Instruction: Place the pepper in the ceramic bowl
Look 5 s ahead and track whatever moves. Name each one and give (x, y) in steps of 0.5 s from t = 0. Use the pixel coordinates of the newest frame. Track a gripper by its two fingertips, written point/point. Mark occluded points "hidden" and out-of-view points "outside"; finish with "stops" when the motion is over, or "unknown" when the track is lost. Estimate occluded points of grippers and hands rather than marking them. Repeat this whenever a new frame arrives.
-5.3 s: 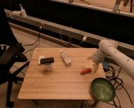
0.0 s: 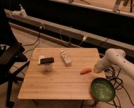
robot's right gripper: (94, 74)/(93, 70) (98, 80)/(96, 72) (97, 82)/(94, 69) (93, 79)/(89, 65) (89, 77)/(85, 64) (89, 76)/(87, 68) (89, 78)/(86, 65) (88, 76)/(85, 63) (87, 75)/(85, 67) (86, 74)/(84, 67) (86, 75)/(85, 68)

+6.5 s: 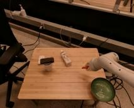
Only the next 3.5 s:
red pepper: (88, 67) (90, 69) (93, 71) (96, 73) (98, 75) (98, 77) (97, 78) (99, 80)
robot's right gripper: (88, 68)/(88, 68) (91, 72)/(90, 66) (92, 73)/(91, 68) (93, 71)/(93, 70) (99, 78)/(99, 76) (96, 80)/(96, 74) (96, 83)/(95, 72) (101, 89)/(99, 73)

